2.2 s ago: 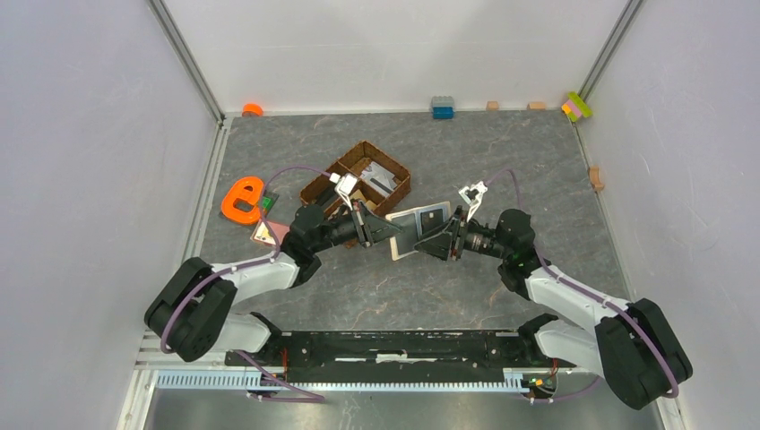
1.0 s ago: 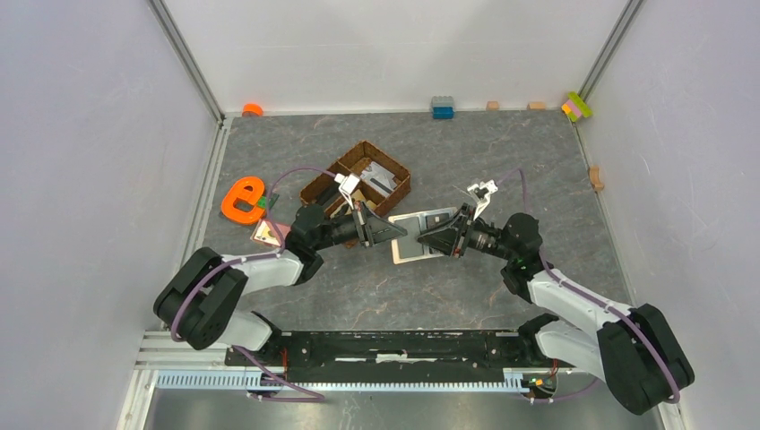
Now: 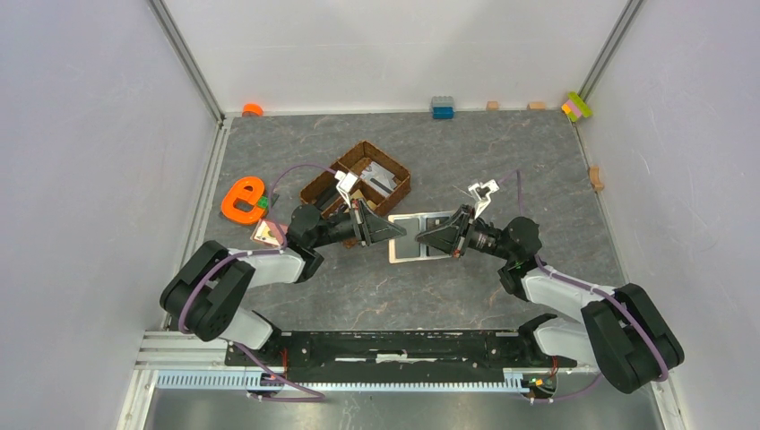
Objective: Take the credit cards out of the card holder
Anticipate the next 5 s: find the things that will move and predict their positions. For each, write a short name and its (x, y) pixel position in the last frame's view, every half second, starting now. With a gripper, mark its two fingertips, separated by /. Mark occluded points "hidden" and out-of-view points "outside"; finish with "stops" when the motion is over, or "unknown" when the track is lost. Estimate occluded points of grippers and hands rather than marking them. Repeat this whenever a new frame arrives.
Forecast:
beige card holder: (423, 236) (420, 239) (418, 241) (416, 245) (414, 249) (418, 254) (421, 259) (417, 263) (411, 263) (419, 272) (408, 270)
black credit card: (439, 234) (436, 238) (433, 242) (430, 250) (426, 259) (429, 263) (432, 267) (425, 268) (418, 266) (426, 274) (416, 274)
robot's left gripper: (407, 231)/(407, 231) (406, 231)/(406, 231) (404, 230)/(404, 230) (407, 230)/(407, 230) (414, 231)/(414, 231) (420, 230)/(420, 230) (417, 239)/(417, 239) (406, 245)/(406, 245) (398, 243)/(399, 242) (404, 255)/(404, 255) (396, 253)/(396, 253)
robot's right gripper: (416, 238)/(416, 237) (414, 241)/(414, 238) (412, 243)/(412, 242) (413, 245)/(413, 242) (411, 252)/(411, 252) (419, 248)/(419, 248) (422, 252)/(422, 252) (415, 247)/(420, 250) (422, 238)/(441, 238) (431, 229)/(454, 228) (433, 228)/(457, 226)

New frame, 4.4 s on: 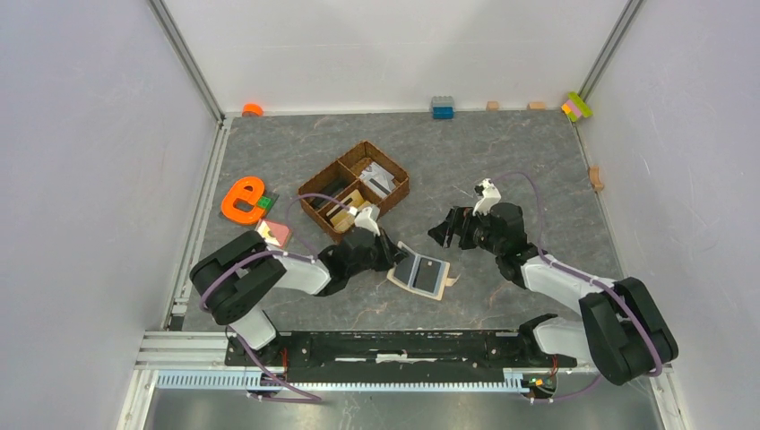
beige card holder: (420, 272) (410, 271) (401, 270) (402, 269) (402, 269) (405, 263) (408, 255) (416, 233) (412, 215) (420, 227) (428, 243)
black credit card: (427, 274) (418, 274) (411, 273) (410, 273) (410, 272) (411, 267) (414, 259) (424, 234) (416, 216) (426, 228) (437, 244)
robot's left gripper: (405, 253)/(405, 253) (396, 254)/(396, 254) (392, 251)/(392, 251) (395, 255)/(395, 255) (389, 251)/(389, 251) (396, 249)/(396, 249) (400, 235)/(400, 235) (400, 215)/(400, 215) (390, 196)/(390, 196) (406, 211)/(406, 211) (407, 227)/(411, 227)
robot's right gripper: (430, 231)/(454, 229) (433, 227)/(457, 226) (431, 228)/(456, 226) (416, 246)/(436, 241) (411, 254)/(424, 248) (399, 263)/(405, 260) (398, 254)/(404, 250) (408, 226)/(426, 219) (408, 184)/(434, 179) (425, 212)/(444, 209) (413, 232)/(419, 229)

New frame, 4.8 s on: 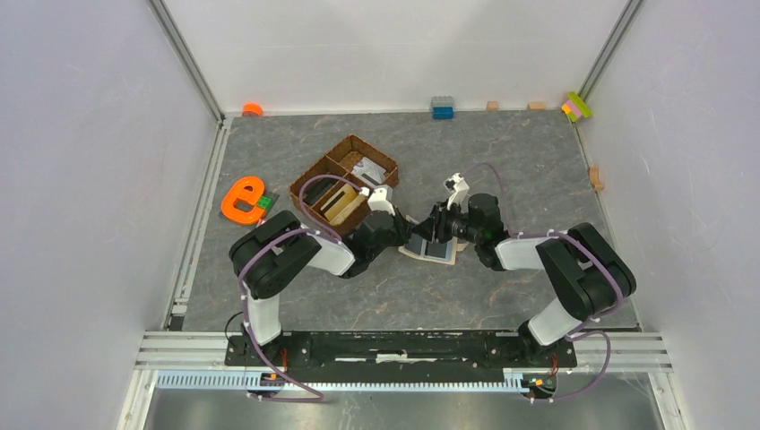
black credit card: (437, 245) (436, 244) (435, 244) (435, 244) (434, 244) (434, 239) (439, 231) (441, 230) (443, 230) (440, 235) (435, 236)
robot's left gripper: (411, 225)/(413, 224) (402, 232)/(413, 232) (411, 243)/(414, 243) (407, 242)/(412, 242) (409, 243)/(409, 243) (410, 239)/(410, 239) (410, 232)/(410, 232) stops
robot's right gripper: (413, 228)/(419, 226) (421, 237)/(426, 235) (425, 243)/(430, 241) (425, 243)/(430, 241) (424, 243)/(430, 241) (419, 244)/(427, 241) (419, 237)/(423, 236) (418, 235)/(422, 233) (421, 230)/(421, 230) (414, 234)/(414, 234) (414, 237)/(414, 237)

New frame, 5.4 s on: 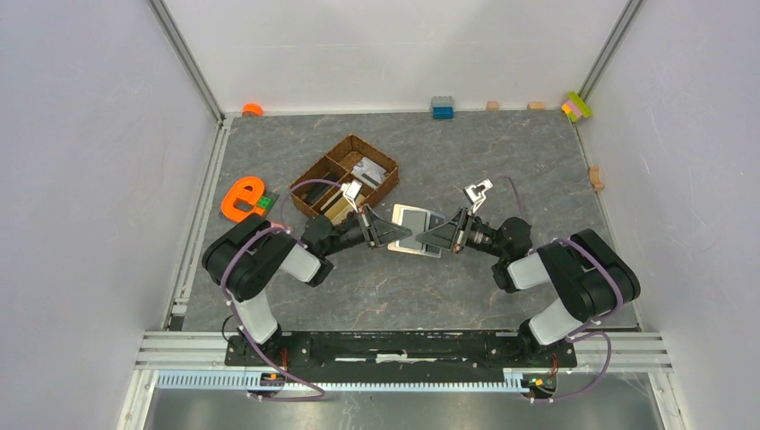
beige card holder: (417, 230) (417, 232) (417, 230) (416, 232) (415, 232) (414, 232) (412, 231) (409, 228) (409, 228) (400, 228) (395, 234)
robot's left gripper: (411, 230)/(411, 230) (409, 230)/(410, 230) (407, 229)/(407, 229) (406, 230)/(406, 230) (403, 230)/(403, 230) (406, 233)/(406, 233) (406, 233)/(406, 233) (400, 230)/(400, 230) (400, 230)/(400, 230) (397, 228)/(397, 228) (392, 233)/(392, 233)
robot's right gripper: (418, 236)/(418, 236) (419, 236)/(419, 236) (420, 236)/(420, 236) (421, 236)/(421, 236) (424, 235)/(424, 235) (423, 236)/(423, 236) (422, 236)/(422, 236) (427, 234)/(427, 234) (429, 231)/(429, 231) (435, 227)/(435, 227) (443, 224)/(443, 224)

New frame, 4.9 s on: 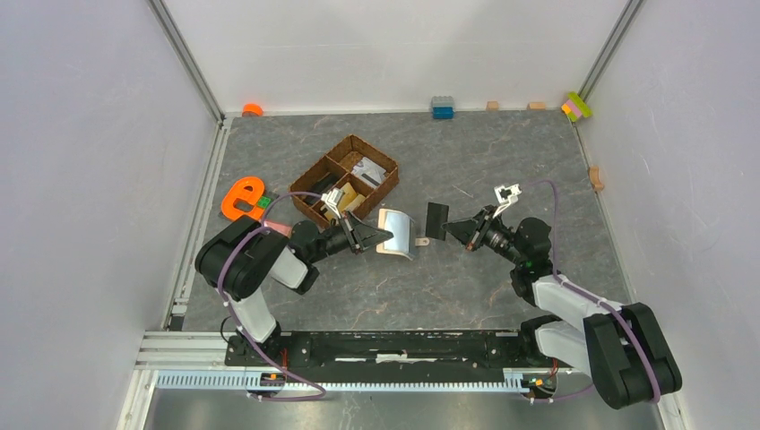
beige card holder: (395, 233) (394, 244) (385, 251) (365, 252) (350, 253) (349, 251) (351, 240) (352, 228) (353, 217) (364, 218) (379, 224)
black credit card: (437, 221) (406, 211) (374, 198) (340, 179) (315, 169) (319, 179) stops
robot's left gripper: (392, 233)/(392, 233) (386, 243)/(386, 243) (370, 256)/(370, 256) (344, 266)/(344, 266) (334, 259)/(334, 259) (333, 258)/(333, 258) (334, 259)/(334, 259) (337, 258)/(337, 258) (348, 230)/(348, 230) (340, 220)/(340, 220) (381, 231)/(381, 231)
robot's right gripper: (444, 223)/(444, 223) (418, 214)/(418, 214) (379, 204)/(379, 204) (342, 183)/(342, 183) (321, 171)/(321, 171) (323, 175)/(326, 177) (337, 177)/(345, 179) (392, 181)/(417, 175) (417, 196)/(446, 186) (411, 192)/(438, 182) (428, 202)/(458, 192)

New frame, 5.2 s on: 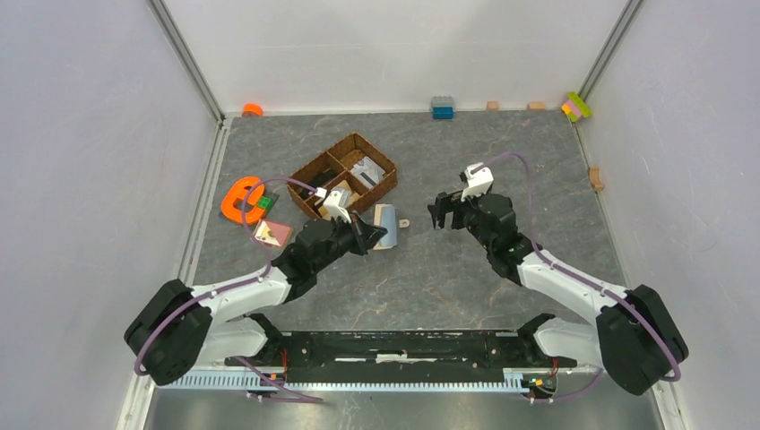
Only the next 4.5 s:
beige card holder: (386, 227) (405, 232) (401, 229) (398, 227) (398, 227) (399, 228) stops
robot's left gripper: (385, 229)/(385, 229) (408, 232)/(408, 232) (388, 226)/(388, 226) (384, 227)/(384, 227) (384, 228)/(384, 228) (384, 228)/(384, 228) (380, 231)/(388, 231) (385, 231)/(396, 231) (390, 229)/(401, 229) (391, 232)/(391, 232)
robot's right gripper: (431, 204)/(461, 195) (439, 209)/(470, 200) (435, 217)/(465, 207) (426, 225)/(449, 216) (418, 223)/(436, 216) (424, 217)/(426, 217) stops

